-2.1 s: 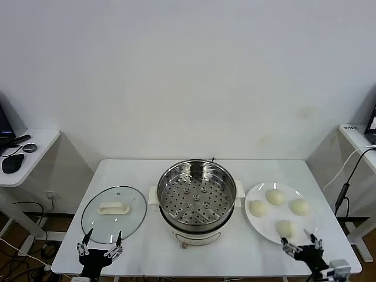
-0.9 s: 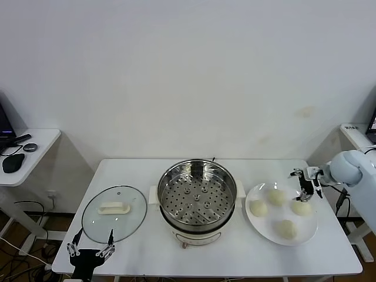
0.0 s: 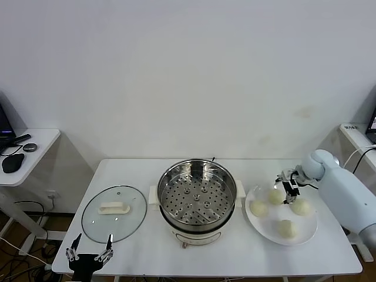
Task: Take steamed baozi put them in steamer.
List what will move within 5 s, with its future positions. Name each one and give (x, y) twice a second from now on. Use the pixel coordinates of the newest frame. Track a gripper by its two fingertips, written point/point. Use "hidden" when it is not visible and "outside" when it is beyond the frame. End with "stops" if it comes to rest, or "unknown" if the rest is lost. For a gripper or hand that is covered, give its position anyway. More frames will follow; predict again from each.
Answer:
white steamed baozi: (276, 197) (276, 197) (275, 193) (273, 182) (239, 169) (206, 156) (194, 161) (196, 178) (195, 180) stops
robot's left gripper: (81, 233)/(110, 234) (81, 234)/(110, 235) (82, 234)/(111, 235) (81, 229)/(110, 230) (77, 224)/(107, 224) (74, 222)/(104, 221) (73, 221)/(103, 220) (75, 221)/(105, 220) (73, 220)/(104, 218) (75, 220)/(105, 218) (79, 215)/(109, 214)
robot's right gripper: (274, 187)/(280, 205) (272, 188)/(279, 206) (275, 191)/(278, 201) (263, 166)/(266, 175) (216, 131)/(222, 143) (188, 145)/(200, 154) (190, 169)/(204, 173) (189, 179)/(202, 182) (186, 176)/(206, 181) (197, 135)/(215, 152) (252, 143)/(259, 166)

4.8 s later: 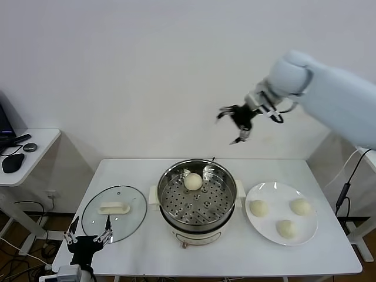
white steamed baozi: (258, 208) (258, 208) (258, 208) (258, 208) (258, 208) (258, 208) (258, 204) (255, 186) (236, 174) (203, 178) (181, 190)
robot's left gripper: (78, 216)/(108, 215) (81, 217)/(111, 216) (83, 220)/(112, 219) (84, 220)/(113, 219) (84, 221)/(113, 221) (85, 221)/(114, 221) (87, 220)/(115, 220) (89, 220)/(117, 220) (87, 217)/(115, 216) (91, 215)/(119, 214) (91, 214)/(120, 213)
robot's right gripper: (234, 124)/(244, 147) (263, 174)/(268, 196) (263, 194)/(266, 214) (260, 198)/(264, 217) (257, 199)/(261, 217) (257, 200)/(261, 218) (258, 203)/(260, 213) (256, 182)/(258, 192) (231, 167)/(234, 177) (195, 177)/(197, 187) (177, 189)/(179, 199)

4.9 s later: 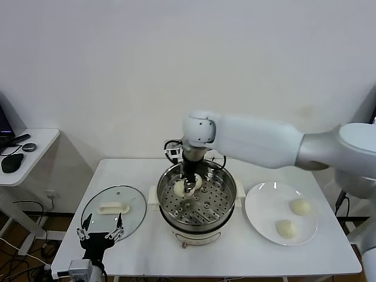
white steamed baozi: (183, 188) (173, 196) stops
white steamed baozi: (286, 229) (286, 229) (286, 229) (286, 229) (286, 229) (286, 229) (286, 229) (287, 229) (287, 229) (276, 212) (256, 184)
robot's left gripper: (91, 214)/(119, 213) (91, 213)/(120, 212) (93, 214)/(121, 213) (90, 219)/(118, 218) (88, 225)/(116, 224) (88, 226)/(116, 225) (91, 227)/(118, 226) (92, 227)/(119, 226) (93, 227)/(119, 226) (93, 227)/(120, 226) (95, 223)/(121, 222)
robot's right gripper: (180, 187)/(182, 197) (172, 189)/(175, 204) (182, 171)/(187, 191) (245, 164)/(252, 186) (279, 197)/(288, 219) (289, 211)/(299, 232) (287, 217)/(295, 238) (284, 217)/(292, 238) (285, 221)/(292, 240) (284, 222)/(288, 235) (272, 194)/(276, 206)

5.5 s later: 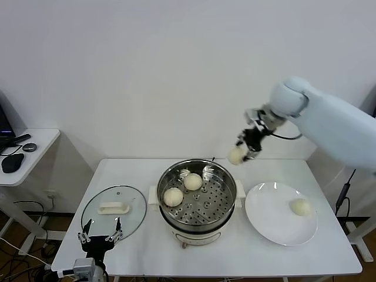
white steamed baozi: (236, 156) (200, 163) (190, 182) (195, 202) (194, 211) (192, 215) stops
robot's right gripper: (227, 149)/(232, 161) (195, 161)/(204, 172) (184, 182)/(198, 189) (187, 204)/(202, 205) (185, 215)/(200, 215) (179, 213)/(203, 213) (192, 167)/(212, 183) (257, 149)/(263, 170) (288, 171)/(292, 191) (291, 186)/(295, 205) (294, 195)/(300, 213)

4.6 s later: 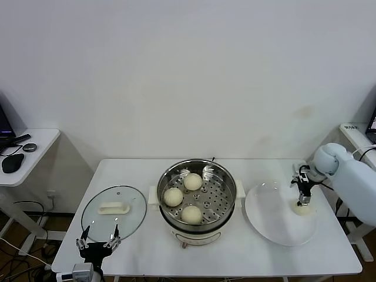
white steamed baozi: (300, 207) (300, 207) (300, 207) (300, 206) (296, 199) (267, 188) (230, 175) (213, 183) (213, 193) stops
robot's left gripper: (89, 225)/(116, 224) (89, 225)/(116, 224) (90, 226)/(117, 225) (91, 226)/(118, 225) (93, 225)/(119, 225) (90, 221)/(117, 221) (90, 217)/(117, 217) (90, 215)/(117, 214) (89, 215)/(116, 215) (87, 215)/(115, 214) (83, 213)/(112, 212)
robot's right gripper: (291, 188)/(295, 207) (295, 196)/(301, 214) (296, 197)/(302, 216) (298, 200)/(303, 216) (295, 196)/(299, 209) (258, 163)/(262, 177) (224, 165)/(229, 180) (210, 178)/(215, 192) (211, 187)/(216, 201) (213, 182)/(218, 201) (215, 156)/(215, 177)

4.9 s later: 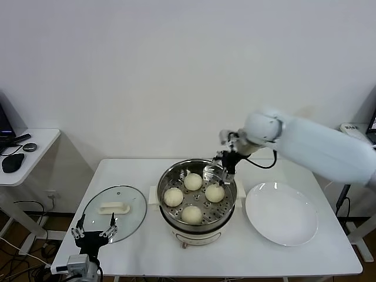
glass lid with cream handle: (114, 214) (114, 214) (114, 214) (114, 214) (114, 214) (114, 214) (114, 214) (114, 214) (114, 214) (112, 213) (102, 208)
robot's left gripper: (84, 214)/(112, 213) (75, 208)/(105, 206) (68, 195)/(97, 199) (101, 191)/(109, 205) (103, 196)/(108, 210) (103, 194)/(107, 208) (103, 190)/(107, 203) (104, 185)/(109, 199) (106, 189)/(110, 199) (106, 194)/(107, 196) (92, 190)/(93, 192)
robot's right gripper: (213, 164)/(216, 186) (233, 137)/(222, 155) (276, 161)/(257, 165) (301, 182)/(281, 181) (309, 191)/(289, 188) (315, 195)/(294, 192) (317, 199)/(297, 195) (318, 201)/(298, 197) (318, 202)/(297, 198) (318, 201)/(297, 197) (321, 198)/(300, 194)

